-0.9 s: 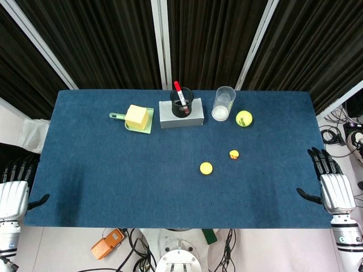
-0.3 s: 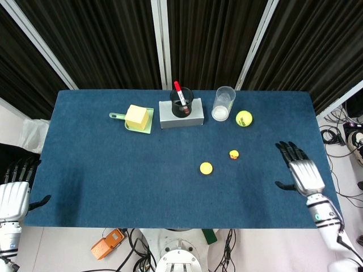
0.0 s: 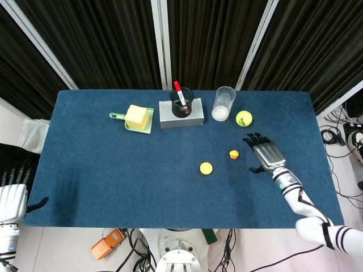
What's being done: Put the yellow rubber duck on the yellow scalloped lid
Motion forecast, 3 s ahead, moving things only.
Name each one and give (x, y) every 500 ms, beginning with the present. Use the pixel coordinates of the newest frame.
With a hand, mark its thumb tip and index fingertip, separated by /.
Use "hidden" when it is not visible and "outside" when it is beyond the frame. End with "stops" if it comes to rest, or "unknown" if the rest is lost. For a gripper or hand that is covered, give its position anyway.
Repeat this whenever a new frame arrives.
yellow rubber duck: (234, 154) (234, 154) (233, 154) (218, 157) (206, 164) (205, 168) (206, 167)
left robot hand: (48, 198)/(33, 163) (46, 199)/(31, 165) (45, 200)/(31, 165) (44, 201)/(29, 166) stops
right robot hand: (250, 169)/(243, 139) (236, 160)/(233, 145) (233, 159)/(231, 147) (220, 162)/(216, 151) (209, 168)/(202, 157) (209, 172)/(201, 159) (212, 171)/(198, 151)

